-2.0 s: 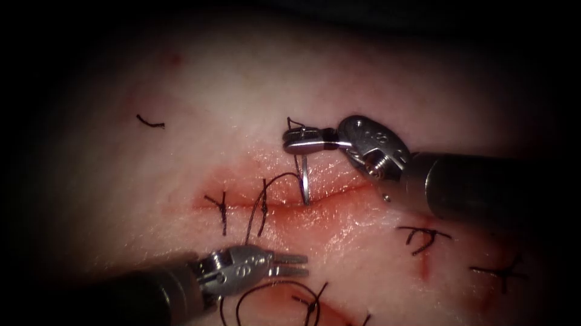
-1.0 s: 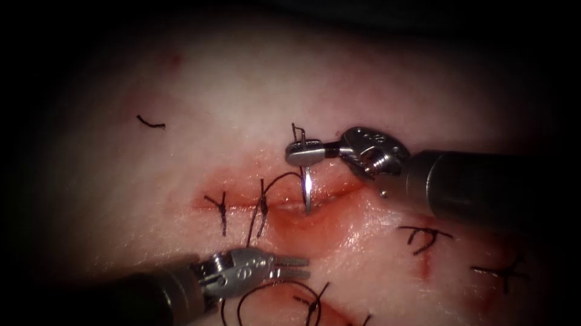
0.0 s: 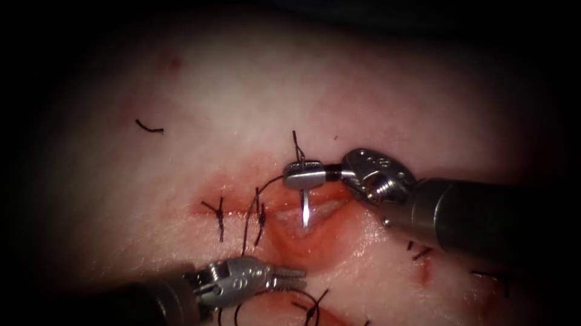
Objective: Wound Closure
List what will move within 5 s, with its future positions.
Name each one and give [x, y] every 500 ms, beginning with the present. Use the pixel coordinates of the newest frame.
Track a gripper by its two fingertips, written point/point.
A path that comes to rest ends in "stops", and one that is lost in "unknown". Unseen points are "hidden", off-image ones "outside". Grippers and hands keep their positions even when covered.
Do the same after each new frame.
curved suture needle: [305, 197] [300, 206] [310, 209] [311, 212] [313, 214] [312, 206] [310, 192] [310, 190] [310, 191] [314, 194] [314, 206]
black suture thread: [263, 242] [261, 246] [263, 247] [265, 243] [267, 240] [269, 236] [271, 233] [271, 233] [273, 234] [275, 240] [276, 249]
left gripper: [305, 273]/[305, 284] [306, 277]/[306, 288] [303, 280]/[303, 289] [301, 272]/[301, 285] [298, 264]/[298, 282] [304, 243]/[305, 270] [309, 218]/[310, 256] [303, 211]/[304, 250] [314, 196]/[315, 238] [325, 204]/[327, 223] [331, 223]/[333, 232]
right gripper: [285, 169]/[284, 180] [278, 181]/[277, 190] [291, 187]/[290, 196] [295, 187]/[295, 201] [298, 187]/[301, 206] [323, 166]/[327, 185] [352, 140]/[359, 157] [346, 148]/[352, 166] [345, 158]/[351, 177] [351, 171]/[358, 196] [352, 198]/[358, 233]

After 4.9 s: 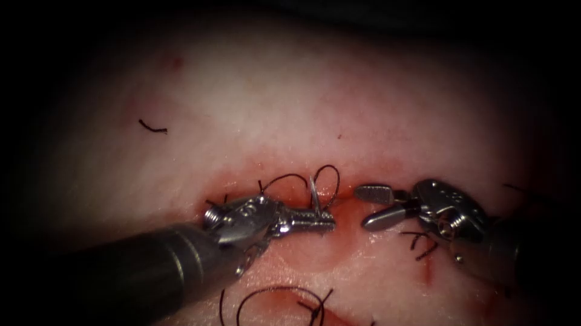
curved suture needle: [315, 199] [308, 235] [249, 288] [260, 285] [268, 283] [268, 274] [218, 246] [130, 208] [112, 196] [108, 188] [112, 175]
black suture thread: [277, 248] [274, 254] [271, 255] [271, 257] [271, 260] [287, 266] [293, 254] [269, 223] [255, 209] [255, 209] [263, 216]
left gripper: [332, 216]/[334, 225] [328, 250]/[328, 260] [281, 310]/[278, 322] [277, 314]/[275, 324] [273, 319]/[272, 325] [256, 312]/[256, 322] [190, 279]/[193, 298] [105, 240]/[110, 260] [88, 229]/[94, 246] [86, 220]/[91, 237] [91, 205]/[96, 221]
right gripper: [354, 192]/[362, 224] [343, 220]/[341, 270] [310, 202]/[307, 251] [302, 210]/[301, 236] [299, 221]/[299, 228] outside outside [351, 245]/[354, 297] [320, 205]/[317, 239] [322, 232]/[320, 241] [354, 292]/[352, 302]

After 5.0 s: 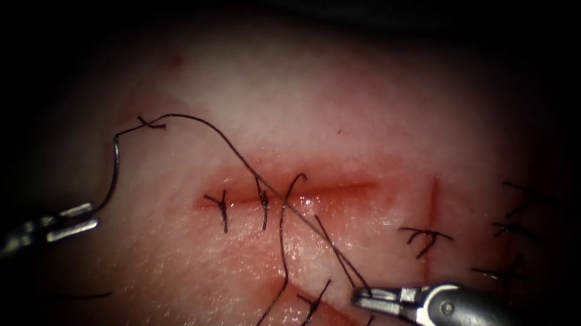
curved suture needle: [113, 177] [87, 159] [66, 144] [58, 140] [61, 139] [68, 139] [73, 141] [72, 142] [74, 143] [77, 144] [79, 145]
black suture thread: [264, 216] [242, 215] [223, 201] [216, 184] [219, 178] [225, 193] [227, 218] [222, 223] [222, 223] [222, 224] [227, 226]
left gripper: [93, 206]/[98, 223] [63, 187]/[70, 203] [44, 170]/[50, 185] [39, 164]/[45, 178] [42, 165]/[48, 179] [50, 166]/[56, 179] [55, 167]/[60, 180] [53, 167]/[59, 181] [56, 169]/[61, 183] [59, 170]/[64, 184] [61, 171]/[66, 186]
right gripper: [354, 292]/[352, 302] outside [349, 202]/[350, 254] [329, 189]/[329, 240] [316, 198]/[315, 227] outside outside outside [313, 218]/[319, 266] [308, 217]/[310, 245] [318, 246]/[318, 254]

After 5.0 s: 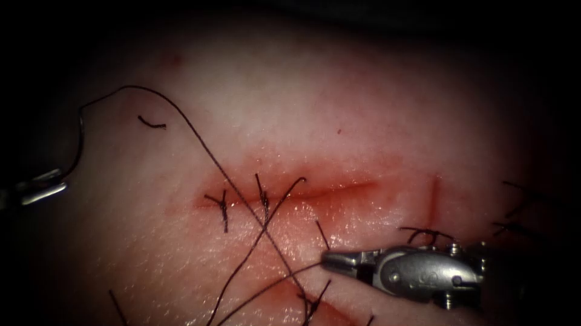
curved suture needle: [79, 145] [83, 146] [55, 145] [50, 145] [47, 145] [48, 145] [43, 142] [42, 141] [45, 139] [45, 145] [45, 145]
black suture thread: [229, 227] [242, 195] [236, 201] [235, 201] [233, 201] [233, 201] [229, 197] [227, 197] [219, 201] [212, 206] [212, 206]
left gripper: [61, 171]/[66, 186] [66, 171]/[72, 186] [35, 171]/[41, 186] [30, 171]/[35, 185] [26, 170]/[31, 185] [29, 169]/[34, 183] [19, 168]/[24, 182] [18, 166]/[23, 180] [27, 151]/[34, 167] outside outside
right gripper: [322, 257]/[322, 265] outside [385, 296]/[392, 325] [345, 238]/[351, 277] [314, 199]/[318, 240] [321, 231]/[322, 250] [330, 273]/[330, 283] [349, 281]/[350, 306] [383, 245]/[382, 295] [400, 222]/[397, 273] [399, 220]/[394, 271]

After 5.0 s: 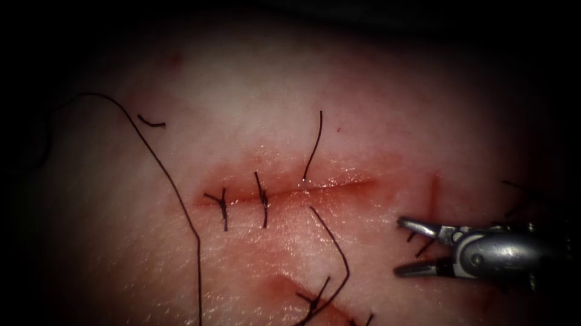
black suture thread: [212, 206] [210, 214] [207, 222] [205, 227] [202, 217] [186, 201] [186, 201] [186, 198] [184, 195] [182, 196] [189, 199]
left gripper: outside outside outside [197, 174]/[198, 184] [176, 103]/[179, 114] [5, 145]/[8, 154] [137, 250]/[155, 320] [168, 243]/[183, 301] [193, 238]/[205, 285] [201, 243]/[208, 286] [219, 251]/[218, 292]
right gripper: [399, 220]/[394, 271] [398, 216]/[393, 267] [397, 212]/[393, 263] [392, 194]/[387, 248] [363, 137]/[355, 202] [372, 167]/[365, 227] [369, 179]/[362, 238] [363, 185]/[356, 244] [356, 192]/[350, 249] [349, 200]/[343, 256] [342, 208]/[337, 262]

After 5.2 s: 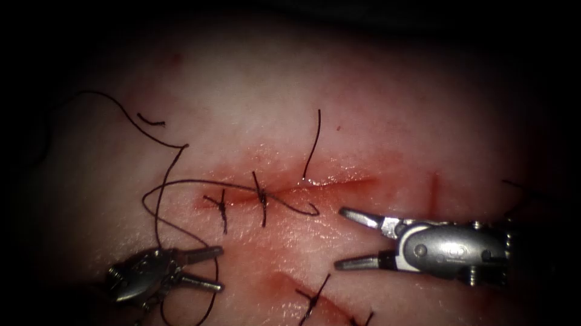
black suture thread: [190, 201] [189, 195] [191, 194] [183, 198] [185, 194] [185, 202] [185, 199] [184, 186] [182, 173] [192, 177] [196, 186]
left gripper: [222, 250]/[222, 288] [214, 253]/[208, 286] [221, 256]/[213, 284] [205, 277]/[196, 294] [199, 262]/[195, 271] [212, 289]/[208, 298] [205, 269]/[202, 280] [182, 209]/[179, 219] [158, 149]/[157, 158] [210, 178]/[208, 187] [245, 225]/[243, 234]
right gripper: [340, 211]/[335, 265] [340, 216]/[335, 269] [340, 217]/[336, 270] [340, 218]/[335, 272] [339, 220]/[335, 257] [337, 178]/[335, 196] [300, 163]/[301, 172] [240, 175]/[244, 186] [181, 188]/[187, 200] [163, 110]/[163, 120] [137, 98]/[139, 110]

